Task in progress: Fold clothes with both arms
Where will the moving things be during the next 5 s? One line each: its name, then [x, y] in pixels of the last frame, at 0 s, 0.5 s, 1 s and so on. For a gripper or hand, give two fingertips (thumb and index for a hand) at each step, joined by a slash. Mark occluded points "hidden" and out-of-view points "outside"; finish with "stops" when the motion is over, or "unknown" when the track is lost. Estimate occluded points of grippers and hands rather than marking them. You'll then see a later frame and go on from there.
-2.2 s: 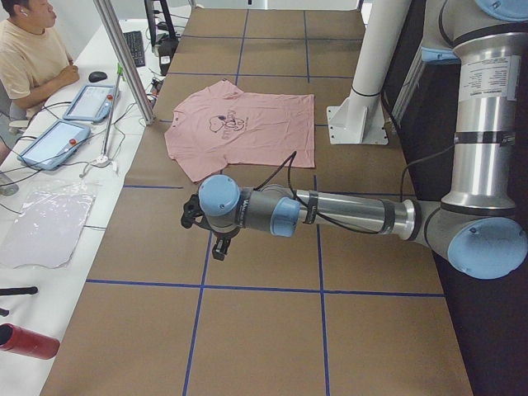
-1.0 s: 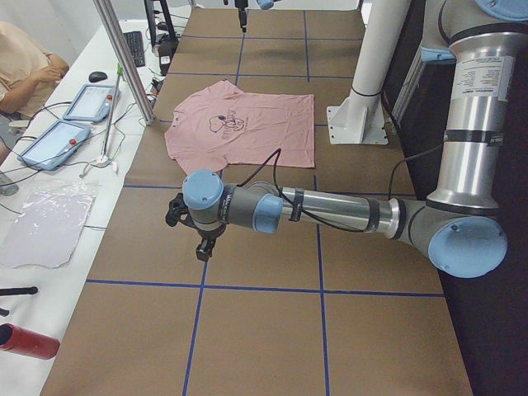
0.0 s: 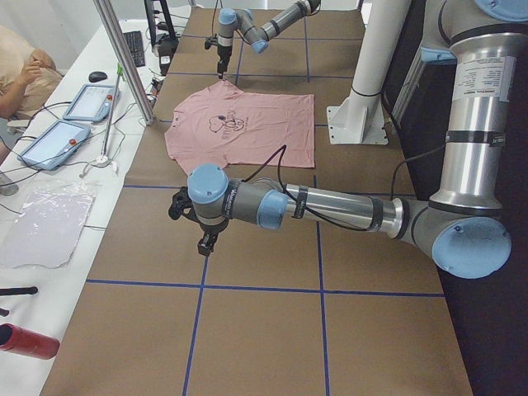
human hand on the left: [35, 65]/[41, 66] [36, 66]/[43, 68] [36, 65]/[42, 67] [35, 64]/[41, 65] [43, 69]/[50, 71] [50, 74]/[57, 77] [42, 70]/[49, 73] [34, 67]/[41, 68] stops
human hand on the right: [42, 63]/[46, 68] [42, 62]/[45, 67] [41, 59]/[38, 60] [39, 56]/[31, 53] [44, 59]/[37, 60] [49, 63]/[44, 67] stops
robot's left gripper: [210, 249]/[223, 223] [210, 248]/[223, 222] [210, 248]/[223, 222] [210, 248]/[223, 222] [210, 247]/[223, 221] [211, 241]/[224, 215] [211, 212]/[221, 187] [199, 186]/[205, 167] [194, 188]/[199, 173] [195, 187]/[198, 176] [195, 178]/[195, 177]
robot's right gripper: [222, 80]/[226, 74] [223, 84]/[226, 79] [223, 84]/[225, 81] [221, 83]/[221, 83] [218, 92]/[218, 92] [211, 108]/[212, 107] [207, 109]/[212, 104] [224, 91]/[229, 86] [231, 82]/[235, 78] stops

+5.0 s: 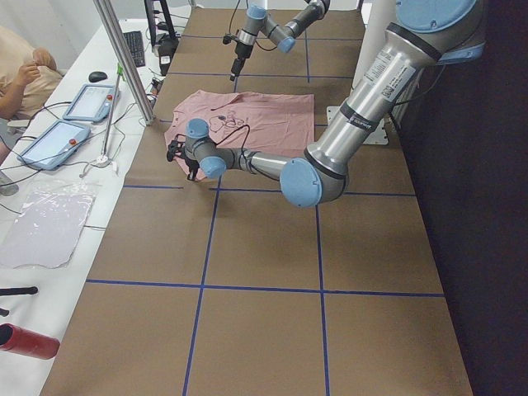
human hand on the right: [39, 60]/[40, 65] [37, 59]/[35, 62] [35, 57]/[30, 59] stops
robot's left gripper: [194, 180]/[195, 178] [204, 153]/[205, 153] [201, 148]/[201, 148] [195, 144]/[195, 144] [199, 137]/[200, 125] [223, 134]/[224, 118] [225, 137]/[226, 122] stops
robot's right gripper: [232, 82]/[236, 78] [232, 82]/[236, 78] [232, 83]/[237, 79] [232, 83]/[237, 79] [236, 86]/[240, 82] [273, 103]/[279, 99] [303, 96]/[309, 92] [310, 96]/[315, 91] [311, 98]/[315, 94] stops

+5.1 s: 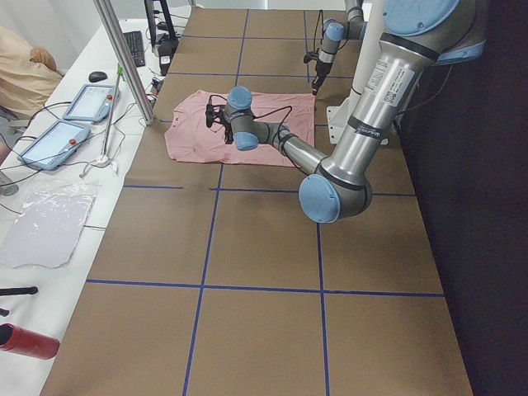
pink T-shirt: [240, 128] [240, 128] [241, 128] [242, 128] [242, 128] [244, 127] [252, 125] [257, 123] [243, 126] [231, 129] [229, 128]
robot's left gripper: [227, 141]/[228, 125] [268, 153]/[265, 137] [307, 161]/[301, 147] [317, 168]/[311, 155] [317, 170]/[311, 160] [314, 160]/[314, 160] [323, 142]/[322, 142] [329, 126]/[329, 125] [276, 128]/[276, 128] [238, 134]/[238, 134] [223, 143]/[223, 143]
robot's right gripper: [314, 96]/[315, 96] [314, 94]/[314, 94] [317, 95]/[317, 95] [317, 95]/[317, 95] [315, 94]/[315, 94] [313, 93]/[313, 93] [313, 86]/[314, 86] [312, 66]/[312, 66] [270, 79]/[270, 79] [234, 73]/[234, 73] [214, 81]/[214, 81]

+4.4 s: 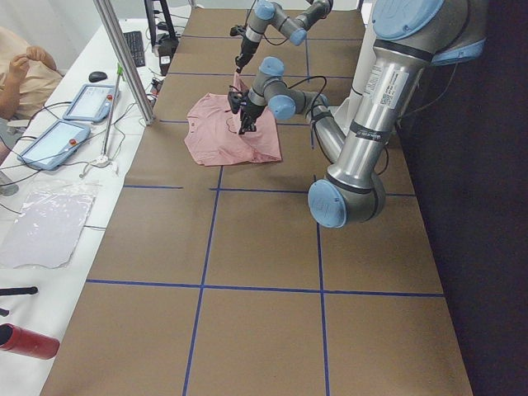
robot's left gripper: [242, 134]/[242, 134] [227, 140]/[227, 140] [207, 155]/[207, 155] [202, 157]/[202, 157] [201, 157]/[201, 157] [201, 161]/[200, 159] [204, 162]/[203, 158] [205, 161]/[204, 157] [206, 160]/[205, 156] stops
robot's right gripper: [239, 74]/[239, 74] [217, 78]/[217, 78] [207, 88]/[208, 88] [205, 87]/[205, 87] [204, 87]/[204, 87] [202, 90]/[206, 88] [210, 84]/[218, 78] [241, 88]/[250, 83] [249, 91]/[258, 87] [255, 94]/[258, 92] [258, 92]/[258, 92]

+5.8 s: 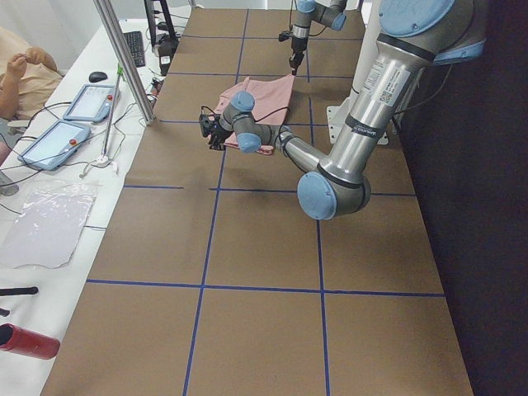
pink T-shirt: [253, 113] [273, 108] [291, 104] [291, 104] [291, 104] [291, 104] [291, 104] [291, 104] [289, 106] [272, 114] [251, 124]
robot's left gripper: [218, 144]/[217, 139] [230, 138]/[229, 132] [246, 130]/[244, 123] [272, 139]/[267, 127] [287, 141]/[281, 130] [293, 143]/[287, 134] [293, 143]/[290, 138] [292, 140]/[292, 140] [279, 141]/[279, 141] [234, 144]/[234, 144] [188, 147]/[188, 147]
robot's right gripper: [310, 75]/[311, 74] [334, 77]/[334, 77] [334, 77]/[335, 76] [286, 64]/[294, 62] [272, 60]/[280, 58] [270, 64]/[278, 61] [270, 64]/[278, 62] stops

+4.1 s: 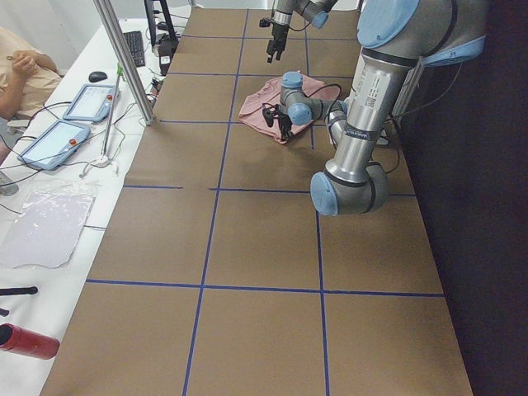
pink T-shirt: [288, 106] [267, 117] [246, 127] stops
robot's left gripper: [271, 142]/[271, 142] [219, 144]/[219, 144] [183, 148]/[183, 147] [191, 143]/[190, 135] [193, 143]/[193, 135] [195, 144]/[195, 135] [196, 145]/[196, 136] [198, 146]/[198, 137] [239, 141]/[236, 132] [287, 142]/[282, 132] [299, 151]/[293, 142]
robot's right gripper: [269, 64]/[277, 62] [269, 64]/[277, 62] [267, 69]/[275, 67] [278, 94]/[286, 91] [282, 111]/[289, 107] [281, 115]/[288, 110] [283, 115]/[286, 112] [283, 112]/[283, 111] [283, 105]/[284, 105] stops

